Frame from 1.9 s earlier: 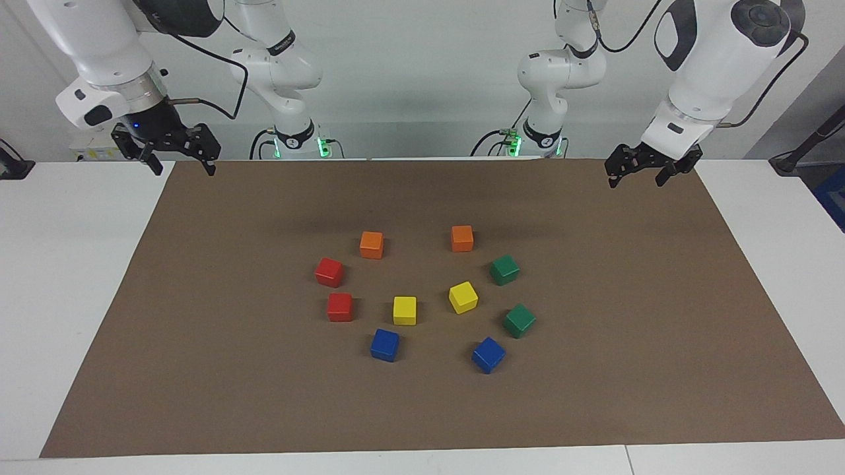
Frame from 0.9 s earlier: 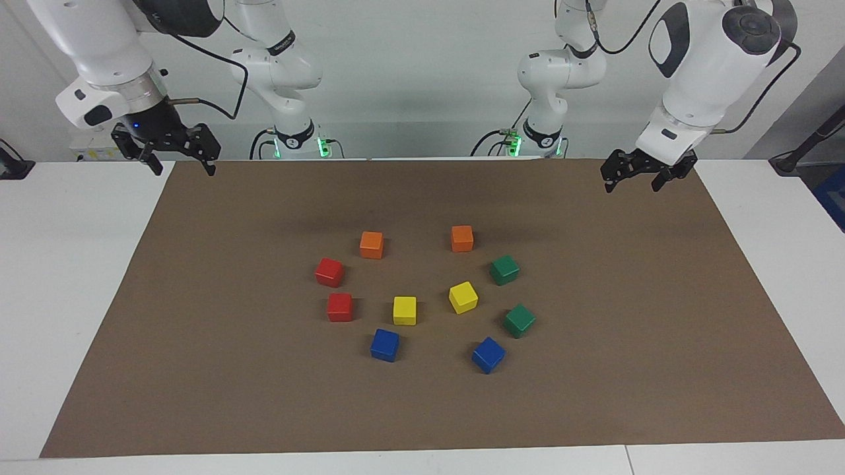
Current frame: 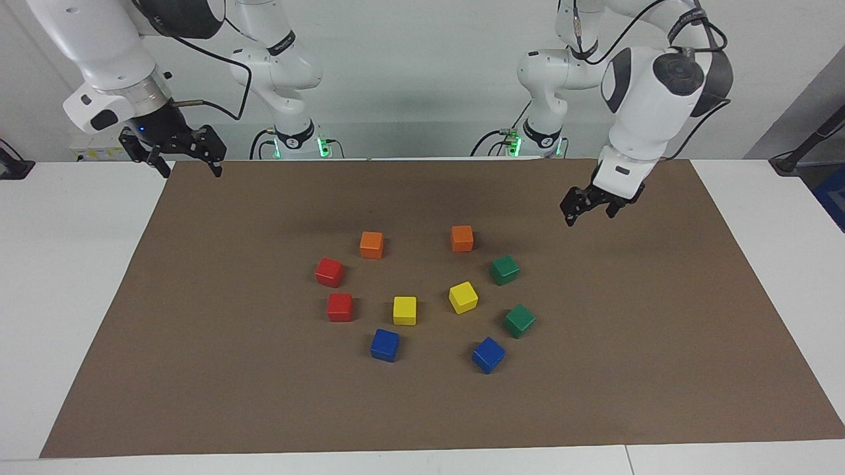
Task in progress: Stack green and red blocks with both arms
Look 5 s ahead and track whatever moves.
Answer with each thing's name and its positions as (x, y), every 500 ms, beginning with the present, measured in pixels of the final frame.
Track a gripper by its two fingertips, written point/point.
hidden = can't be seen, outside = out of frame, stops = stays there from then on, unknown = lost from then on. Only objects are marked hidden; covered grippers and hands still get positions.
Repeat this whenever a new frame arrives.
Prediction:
green block: (504, 269) (504, 269) (504, 270) (504, 270) (504, 270) (520, 268) (578, 264) (624, 270) (626, 278) (621, 282) (620, 282)
robot's left gripper: (570, 224)/(608, 216) (523, 261)/(556, 250) (493, 276)/(523, 262) (493, 279)/(522, 265) (492, 280)/(521, 266) (497, 277)/(514, 269) (574, 267)/(593, 262) (618, 271)/(639, 269) (612, 282)/(632, 282) stops
robot's right gripper: (170, 174)/(217, 173) (223, 203)/(268, 202) (270, 240)/(311, 240) (295, 258)/(333, 262) (297, 264)/(334, 270) (303, 263)/(339, 269) (307, 263)/(341, 269) (308, 263)/(341, 269) (311, 266)/(345, 271) stops

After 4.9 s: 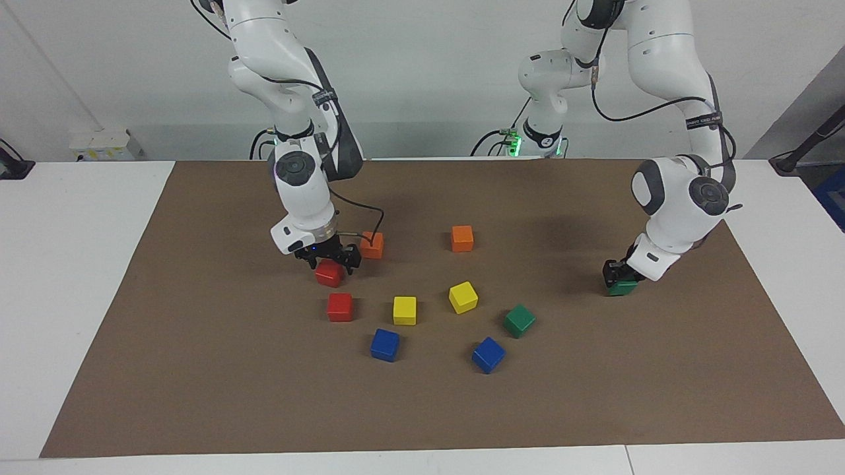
red block: (330, 272) (329, 273) (327, 272) (296, 278) (229, 281) (234, 280) (243, 281) stops
robot's left gripper: (611, 285)/(630, 283) (608, 284)/(629, 282) (612, 284)/(647, 281) (582, 292)/(616, 282) (535, 321)/(566, 302) (519, 329)/(548, 309) (506, 326)/(534, 306) (506, 325)/(533, 305) (507, 327)/(533, 306) (507, 328)/(533, 307) (511, 327)/(527, 312)
robot's right gripper: (315, 267)/(349, 273) (311, 268)/(344, 274) (318, 270)/(338, 274) (302, 274)/(323, 277) (216, 281)/(239, 280) (229, 278)/(251, 277) (235, 280)/(256, 280) (237, 280)/(258, 280) (227, 278)/(263, 278) (230, 267)/(273, 266) (281, 280)/(325, 276)

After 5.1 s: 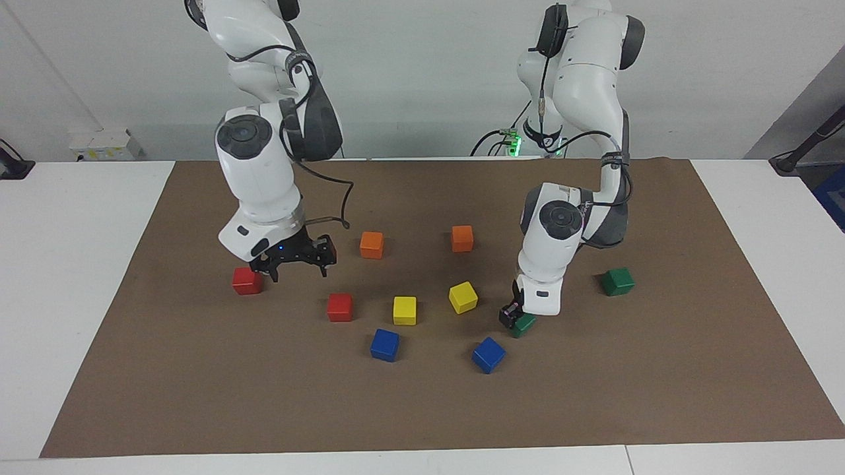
red block: (339, 307) (339, 307) (339, 307) (339, 307) (339, 307) (338, 307) (320, 307) (270, 294) (242, 271) (229, 261) (230, 263)
green block: (520, 321) (545, 306) (606, 276) (633, 268) (638, 269) (633, 272) stops
robot's left gripper: (513, 325)/(528, 312) (547, 302)/(565, 292) (609, 269)/(629, 264) (626, 268)/(647, 265) (625, 271)/(645, 268) (618, 274)/(638, 270) (621, 273)/(640, 269) (620, 273)/(639, 269) (620, 272)/(639, 269) (617, 272)/(638, 268) (614, 271)/(647, 265)
robot's right gripper: (290, 286)/(334, 283) (308, 299)/(350, 296) (312, 309)/(352, 307) (315, 310)/(354, 309) (320, 310)/(357, 310) (326, 311)/(351, 311) (313, 310)/(335, 311) (246, 292)/(271, 292) (230, 270)/(254, 271) (222, 264)/(244, 265) (222, 266)/(244, 267)

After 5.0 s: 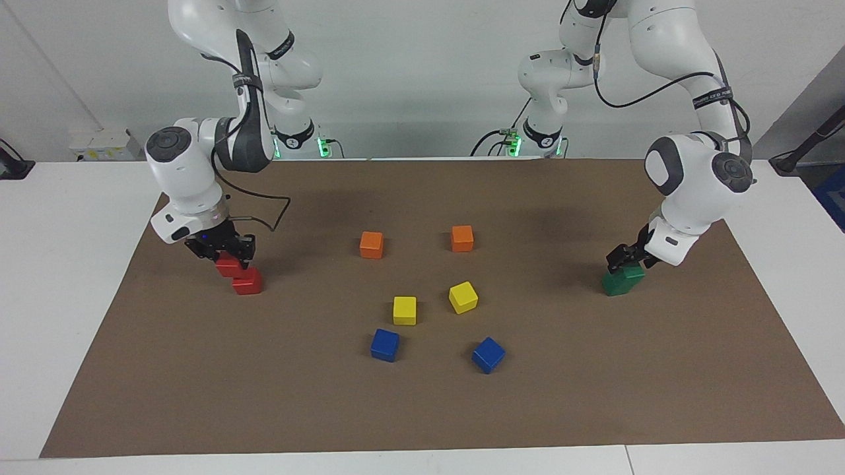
robot's left gripper: (614, 271)/(646, 265) (626, 251)/(661, 245) (641, 213)/(679, 208) (641, 188)/(681, 184) (642, 182)/(683, 178) (643, 183)/(683, 178) (641, 189)/(682, 185) (640, 188)/(680, 184) (638, 186)/(678, 182) (634, 183)/(675, 180) (632, 175)/(674, 172)

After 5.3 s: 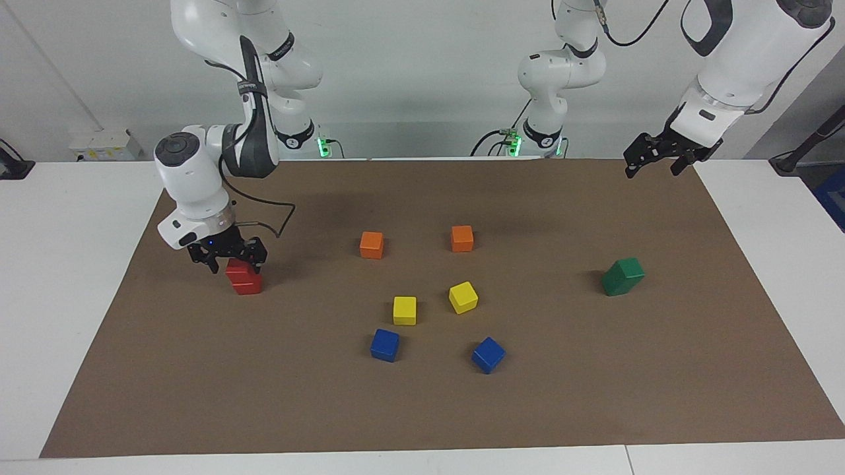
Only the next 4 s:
robot's right gripper: (218, 270)/(256, 271) (203, 260)/(246, 261) (187, 203)/(233, 205) (186, 182)/(234, 183) (179, 172)/(226, 174) stops

